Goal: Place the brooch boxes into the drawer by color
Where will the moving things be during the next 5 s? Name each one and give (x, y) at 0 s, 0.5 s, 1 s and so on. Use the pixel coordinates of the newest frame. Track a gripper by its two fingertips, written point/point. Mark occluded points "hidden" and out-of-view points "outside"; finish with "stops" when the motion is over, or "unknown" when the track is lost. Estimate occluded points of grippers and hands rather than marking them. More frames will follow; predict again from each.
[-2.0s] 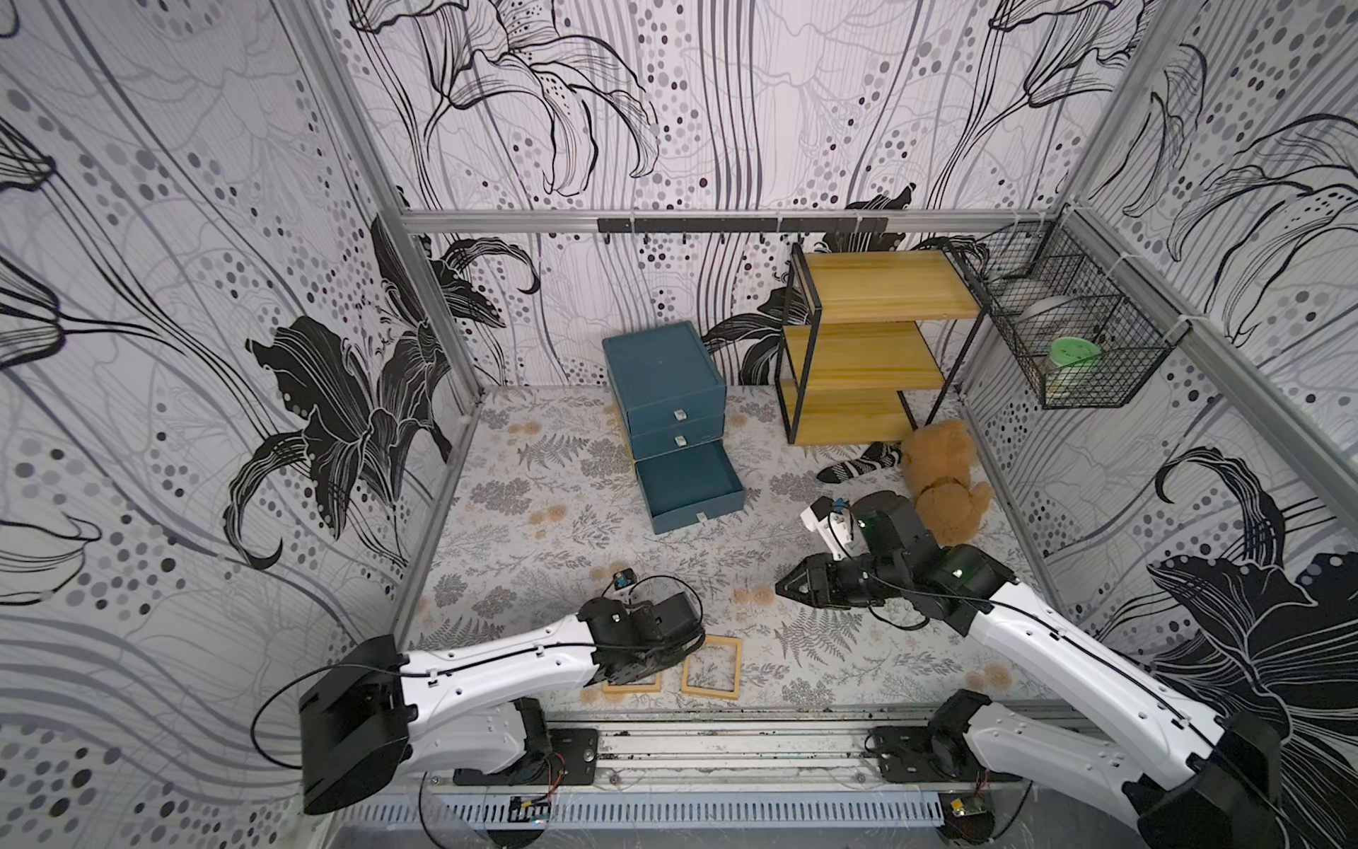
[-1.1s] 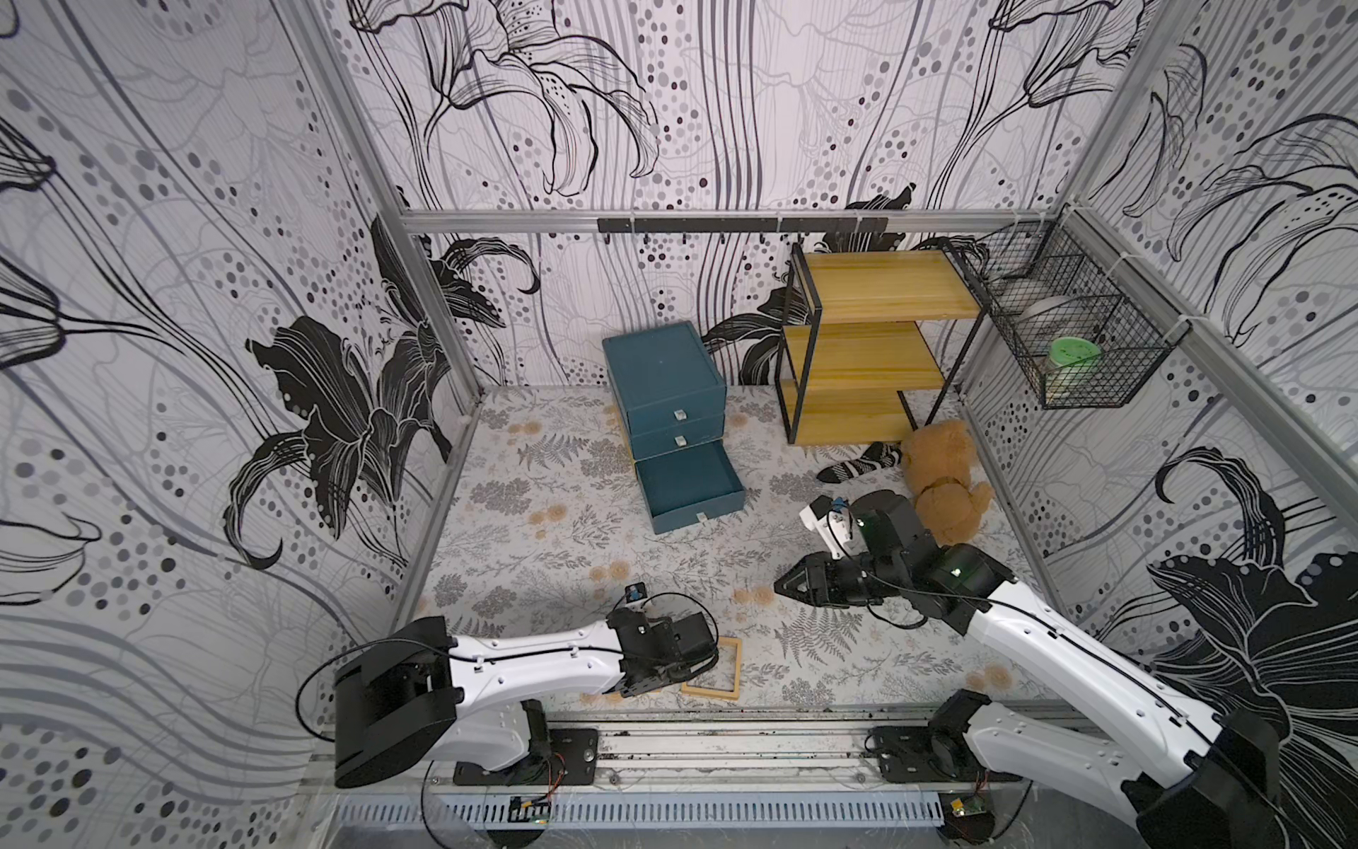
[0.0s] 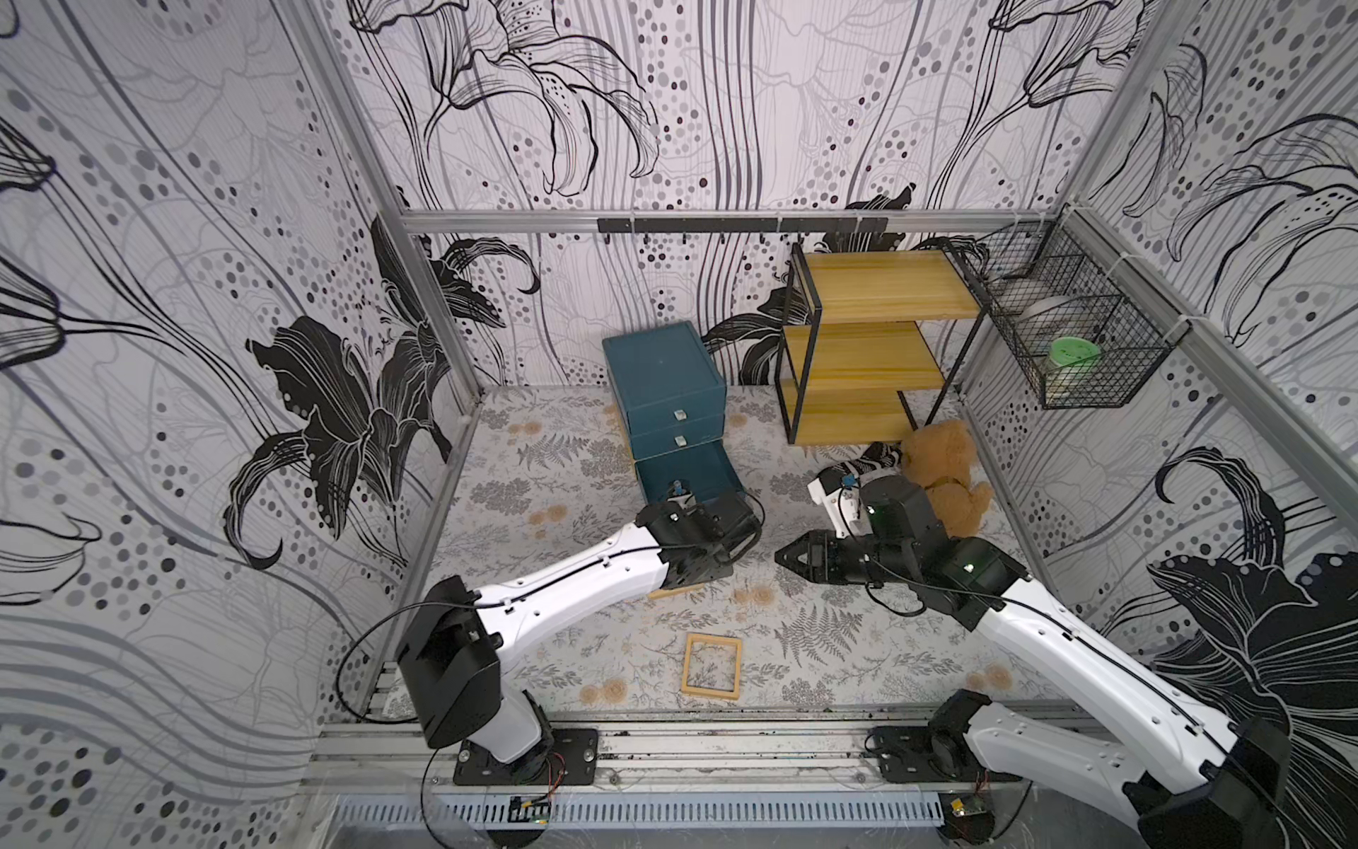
yellow square brooch box: (677, 565) (683, 478) (685, 474) (686, 478) (687, 484) (687, 489) (687, 490) (687, 490) hidden (687, 490) (687, 490)
left gripper: (696, 554)/(709, 558) (705, 467)/(717, 467) (705, 464)/(717, 464) (705, 468)/(717, 467) (705, 475)/(717, 473) (705, 483)/(717, 480) (700, 484)/(721, 480) (698, 471)/(721, 467) (679, 484)/(705, 484) (675, 577)/(700, 586) (671, 643)/(698, 651)
right gripper: (774, 554)/(777, 560) (783, 526)/(785, 533) (789, 520)/(791, 526) (791, 518)/(794, 524) (791, 518)/(794, 524) (790, 520)/(792, 526) (787, 520)/(789, 526) (785, 520)/(787, 526) (783, 524)/(785, 531) (785, 541)/(787, 548) (792, 559)/(794, 565)

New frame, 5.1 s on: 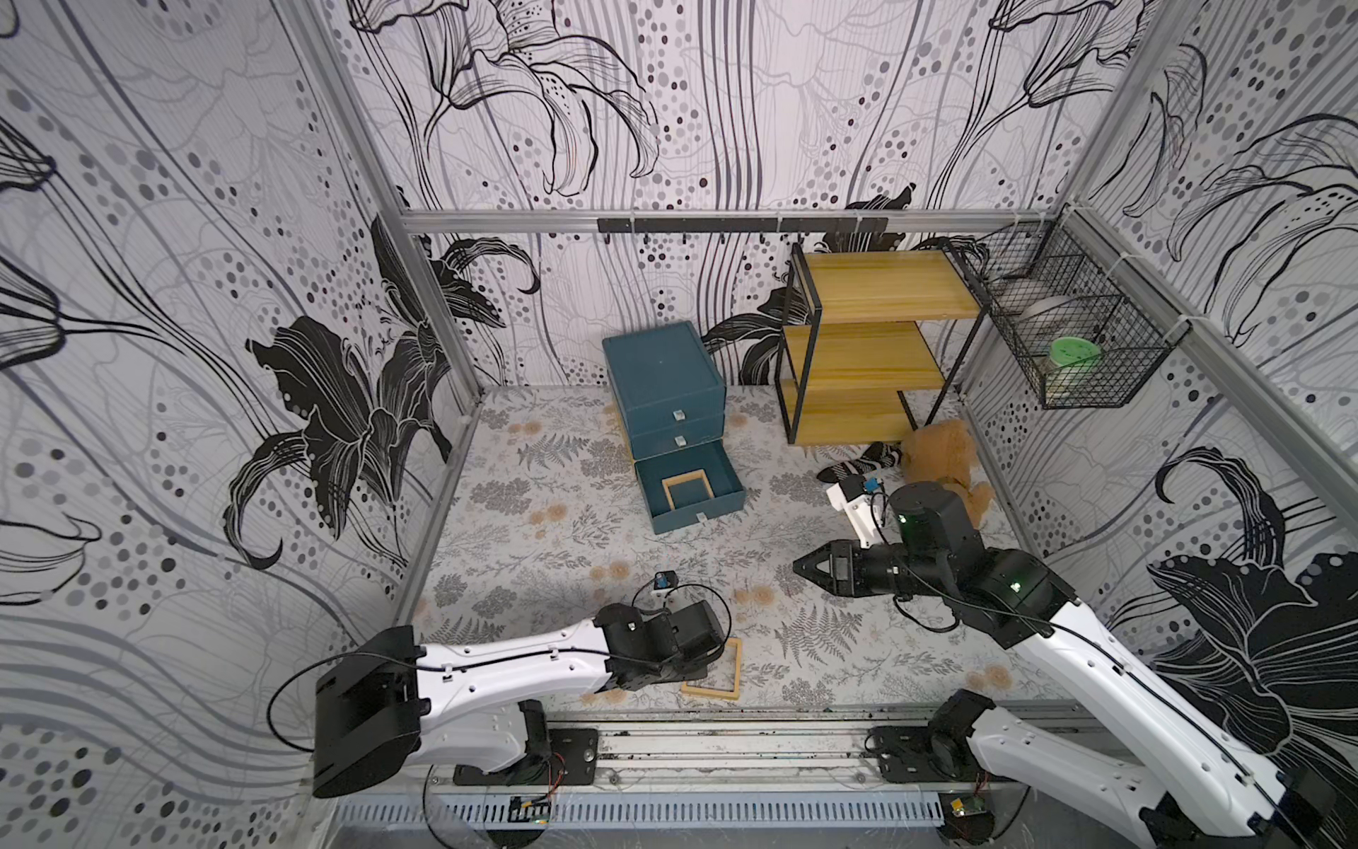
yellow square brooch box: (711, 666) (711, 666) (711, 666) (711, 664) (724, 640) (722, 569) (709, 515) (699, 488) (693, 477) stops
left gripper: (671, 656)/(698, 664) (673, 663)/(700, 669) (676, 665)/(697, 671) (679, 664)/(692, 669) (689, 641)/(702, 644) (690, 573)/(702, 573) (680, 520)/(693, 518) (671, 493)/(683, 489) stops
right gripper: (794, 562)/(796, 569) (793, 562)/(795, 569) (791, 562)/(794, 569) (791, 562)/(794, 569) (790, 562)/(792, 569) (789, 551)/(791, 557) (790, 537)/(792, 543) (791, 525)/(793, 532) stops

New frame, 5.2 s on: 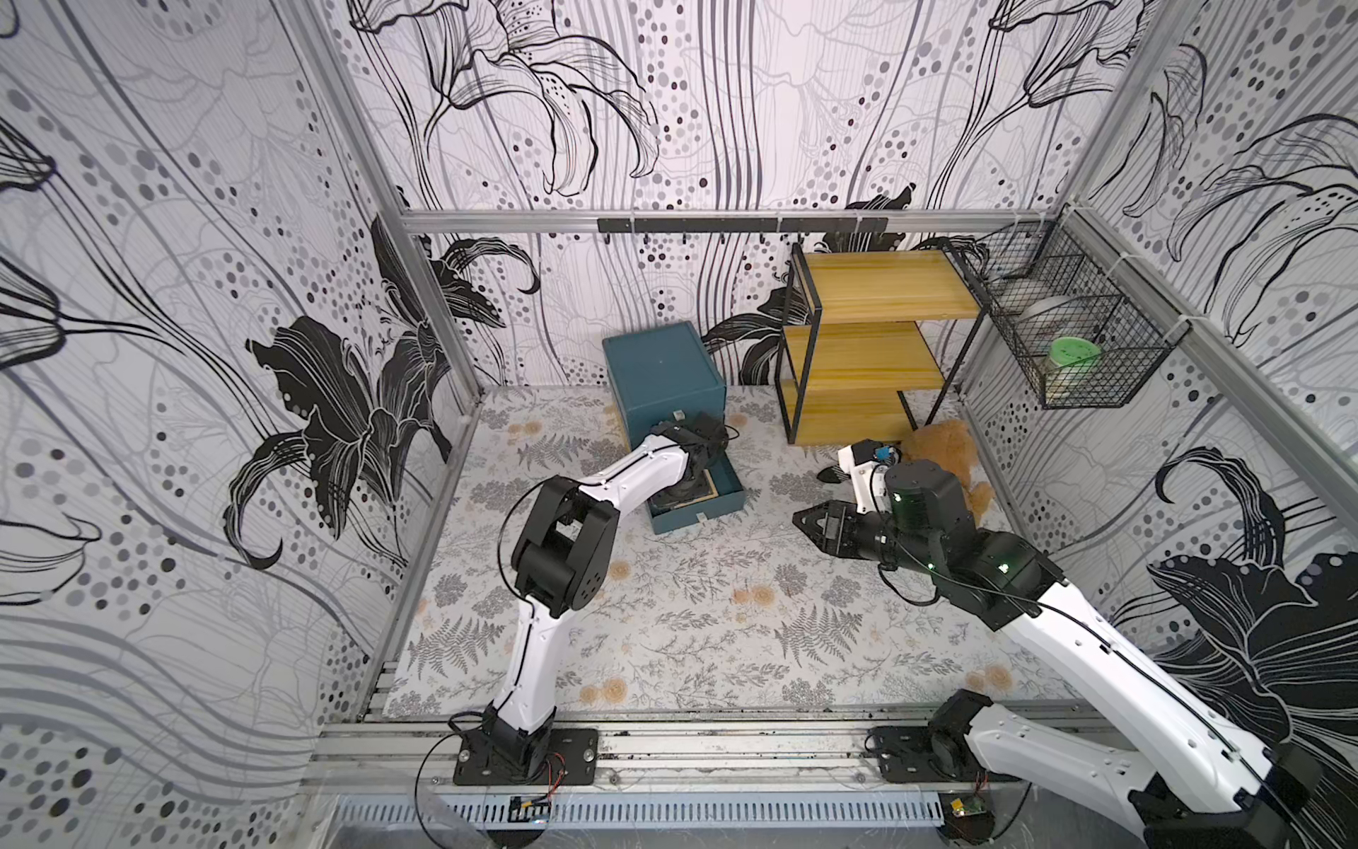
yellow square brooch box: (687, 486) (687, 486) (687, 486) (687, 486) (687, 486) (687, 486) (687, 486) (686, 478) (680, 458) hidden hidden
teal drawer: (690, 486) (690, 486) (690, 486) (690, 486) (690, 486) (690, 486) (690, 486) (686, 478) (680, 460) (674, 446) (672, 441)
left gripper: (662, 490)/(675, 486) (659, 490)/(680, 484) (659, 444)/(681, 440) (640, 409)/(656, 400) (634, 405)/(648, 394) (634, 407)/(645, 396) (634, 408)/(645, 397) (634, 408)/(645, 397) (633, 409)/(644, 398) (632, 410)/(643, 399) (622, 401)/(635, 400)
right gripper: (791, 516)/(794, 522) (790, 516)/(792, 522) (774, 516)/(776, 522) (758, 523)/(760, 529) (745, 526)/(747, 532) (734, 525)/(736, 531) (719, 514)/(721, 521) (703, 500)/(706, 506) (692, 480)/(694, 486) (684, 464)/(686, 470) (704, 440)/(706, 448)

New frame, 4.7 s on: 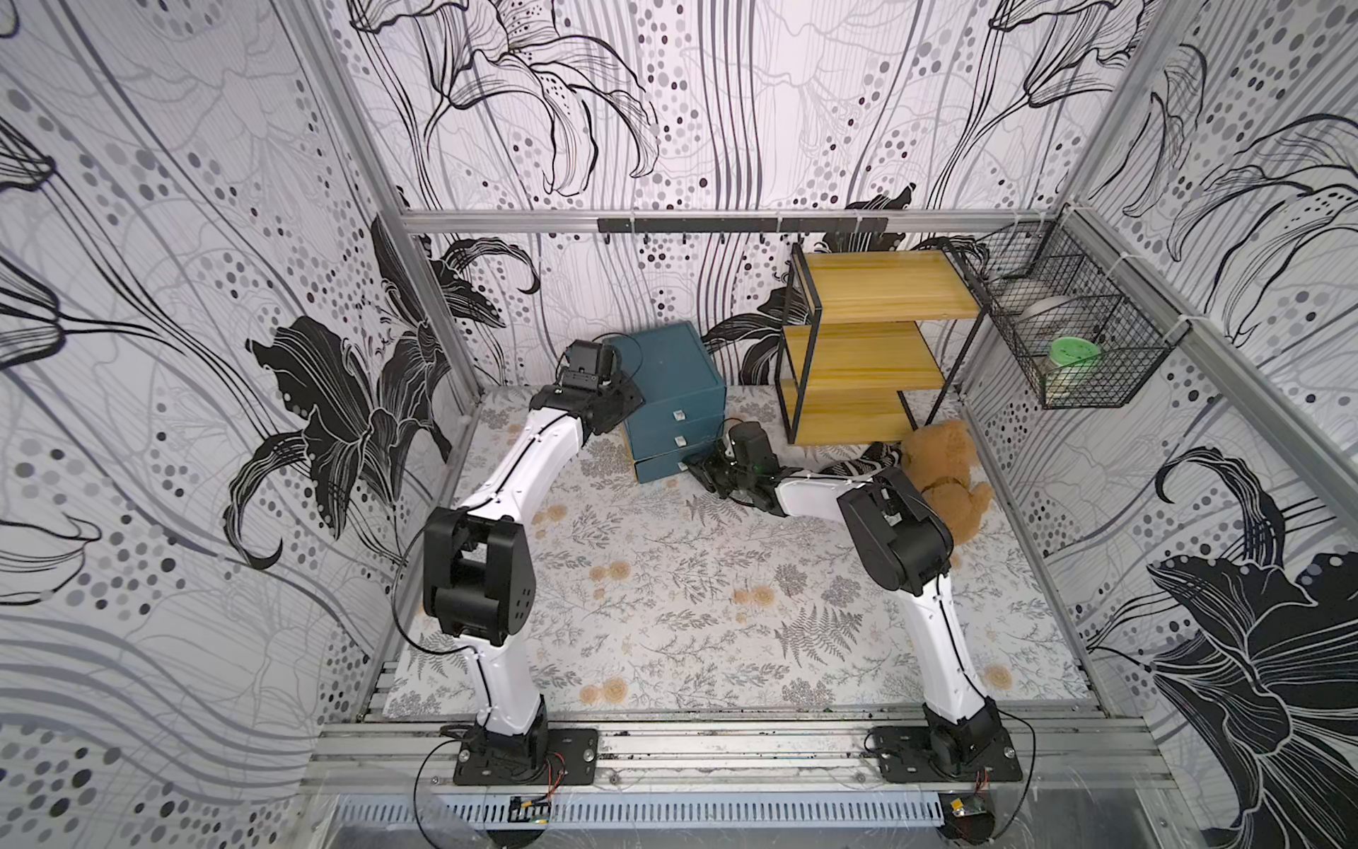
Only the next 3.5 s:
left gripper: (632, 410)/(643, 399) (615, 395)/(630, 400) (598, 381)/(618, 401) (532, 440)/(581, 442) (495, 512)/(568, 480) (508, 510)/(574, 482) (504, 527)/(570, 497) (499, 512)/(567, 480)
right gripper: (681, 458)/(683, 465) (719, 429)/(721, 437) (756, 399)/(759, 409) (846, 429)/(865, 440) (898, 492)/(953, 494) (888, 504)/(954, 512) (885, 506)/(957, 519) (885, 495)/(959, 507)

